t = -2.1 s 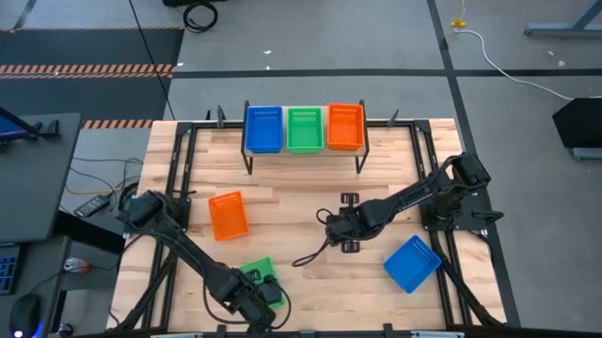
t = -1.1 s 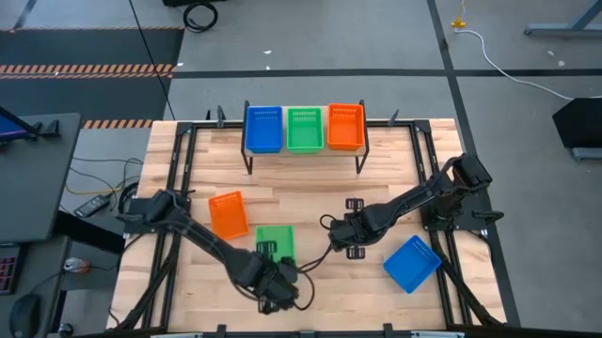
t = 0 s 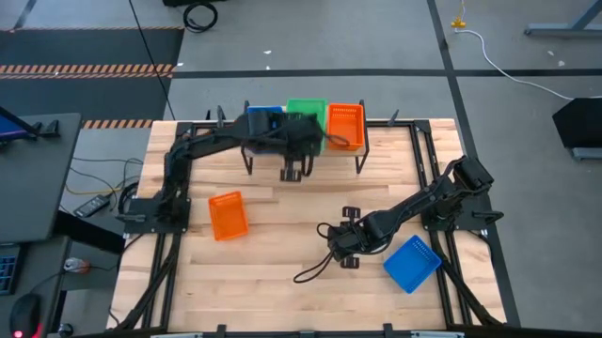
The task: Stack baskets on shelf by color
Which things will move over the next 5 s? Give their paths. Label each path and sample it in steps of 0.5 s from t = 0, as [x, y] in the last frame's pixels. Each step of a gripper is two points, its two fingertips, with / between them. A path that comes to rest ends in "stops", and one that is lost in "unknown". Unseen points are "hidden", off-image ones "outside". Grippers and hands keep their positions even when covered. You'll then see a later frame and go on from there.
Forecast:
robot's left gripper: [304, 153]/[304, 153] [308, 141]/[308, 141] [304, 140]/[304, 141] [303, 140]/[304, 143] [305, 141]/[306, 145] [305, 139]/[305, 145] [304, 134]/[305, 144] [301, 127]/[303, 139] [285, 157]/[287, 168] [270, 193]/[272, 204] [235, 223]/[237, 234]
robot's right gripper: [339, 242]/[340, 235] [339, 243]/[339, 235] [339, 243]/[339, 236] [339, 243]/[339, 236] [339, 243]/[338, 236] [339, 243]/[339, 236] [339, 244]/[339, 236] [339, 244]/[339, 236] [339, 246]/[339, 238] [340, 248]/[340, 241] [329, 252]/[329, 244]

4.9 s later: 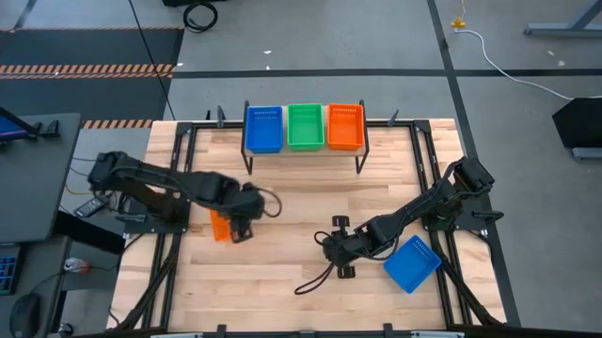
orange plastic basket: [229, 216] [229, 216] [229, 216] [245, 227] [275, 253] [287, 282] [295, 281] [301, 269] [308, 258] [316, 245] [330, 227]
robot's left gripper: [243, 212]/[246, 223] [228, 238]/[230, 248] [228, 234]/[231, 244] [241, 252]/[241, 253] [261, 269]/[261, 270] [267, 292]/[266, 292] [271, 295]/[269, 297] [285, 271]/[280, 278] [287, 234]/[284, 246] [279, 220]/[278, 232] [279, 199]/[282, 212]
robot's right gripper: [328, 253]/[328, 245] [332, 249]/[332, 241] [331, 250]/[331, 242] [331, 245]/[331, 238] [321, 251]/[319, 243] [319, 276]/[313, 269] [321, 297]/[314, 291] [322, 298]/[322, 297] [327, 275]/[326, 275] [332, 267]/[332, 267] [340, 252]/[340, 252]

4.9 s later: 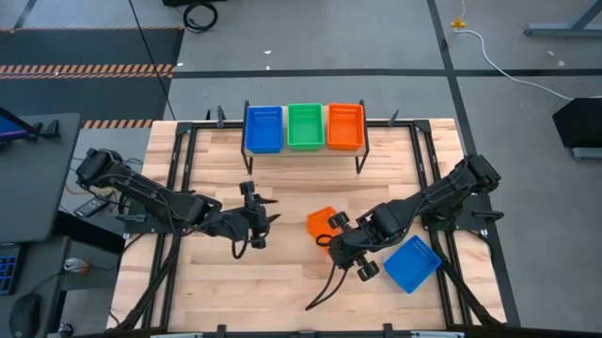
orange plastic basket: [329, 232] [333, 192] [341, 153] [349, 121] [350, 114] [350, 113] [349, 117] [349, 122] stops
robot's left gripper: [278, 202]/[280, 215] [272, 174]/[279, 185] [278, 179]/[283, 189] [274, 178]/[278, 188] [272, 178]/[276, 188] [275, 188]/[277, 199] stops
robot's right gripper: [340, 255]/[340, 255] [338, 222]/[338, 221] [341, 175]/[341, 175] [343, 146]/[343, 145] [341, 135]/[341, 134] [346, 133]/[346, 132] [347, 137]/[347, 135] [346, 139]/[347, 136] [346, 142]/[348, 135] [355, 148]/[357, 141] [351, 150]/[353, 143]

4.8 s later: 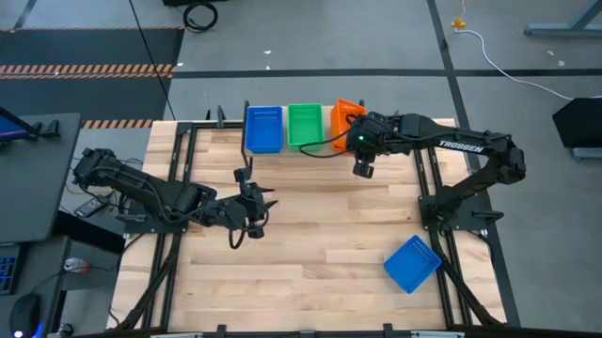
robot's left gripper: [275, 190]/[277, 200] [275, 190]/[277, 200] [275, 190]/[278, 200] [276, 190]/[279, 200] [276, 190]/[279, 200] [276, 191]/[278, 200] [280, 203]/[281, 213] [281, 213]/[281, 223] [278, 227]/[277, 237] [282, 245]/[281, 255] [284, 245]/[284, 255]
robot's right gripper: [355, 151]/[357, 145] [351, 147]/[351, 146] [354, 140]/[354, 139] [355, 148]/[355, 146] [346, 144]/[347, 139] [354, 164]/[356, 159] [365, 205]/[367, 200] [387, 254]/[390, 249] [392, 286]/[399, 276] [393, 284]/[401, 274] [397, 275]/[404, 265]

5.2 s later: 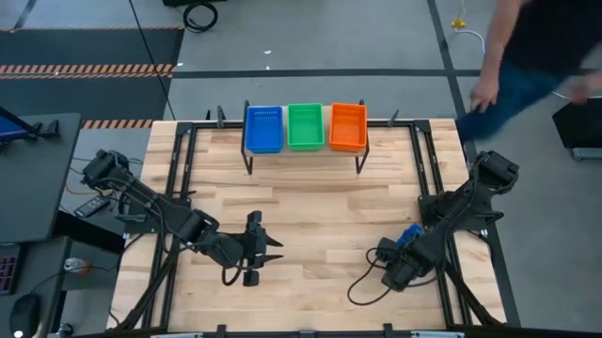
blue plastic basket: [414, 251] [386, 236] [355, 228] [324, 221] [312, 218] [312, 217] [312, 217] [312, 217] [312, 217] [310, 215] [302, 206]
robot's left gripper: [283, 246]/[283, 256] [281, 245]/[282, 255] [281, 243]/[282, 253] [282, 243]/[283, 253] [288, 245]/[288, 255] [309, 238]/[310, 247] [314, 234]/[315, 243] [312, 231]/[315, 246] [314, 233]/[318, 248] [313, 230]/[315, 239] [309, 227]/[310, 228]
robot's right gripper: [392, 269]/[396, 260] [371, 256]/[371, 256] [329, 241]/[329, 241] [310, 242]/[309, 239] [309, 246]/[307, 232] [344, 222]/[345, 208] [343, 202]/[345, 189] [349, 193]/[351, 180] [357, 193]/[359, 180] stops

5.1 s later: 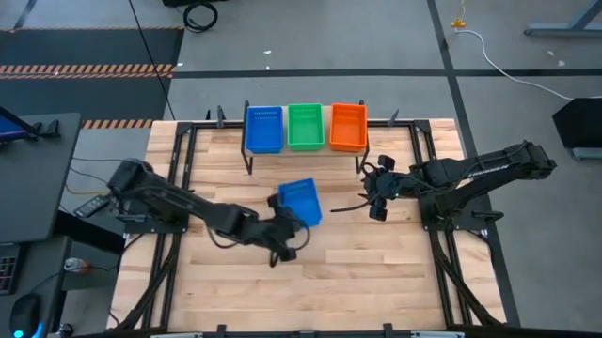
blue plastic basket: [300, 204] [278, 172] [265, 141] [263, 124] [264, 120] [264, 123] [264, 126] stops
robot's left gripper: [305, 222]/[305, 223] [283, 195]/[284, 195] [268, 165]/[268, 166] [262, 140]/[262, 141] [266, 138]/[266, 139] [267, 138]/[267, 141] [266, 134]/[267, 142] [270, 137]/[272, 147] [276, 170]/[277, 175] [254, 182]/[254, 184] [244, 195]/[245, 197]
robot's right gripper: [359, 195]/[361, 182] [357, 194]/[359, 182] [353, 194]/[356, 181] [351, 193]/[353, 180] [350, 189]/[352, 176] [350, 188]/[352, 175] [350, 188]/[352, 175] [350, 188]/[352, 175] [347, 189]/[349, 178] [359, 172]/[362, 165] [368, 185]/[368, 184]

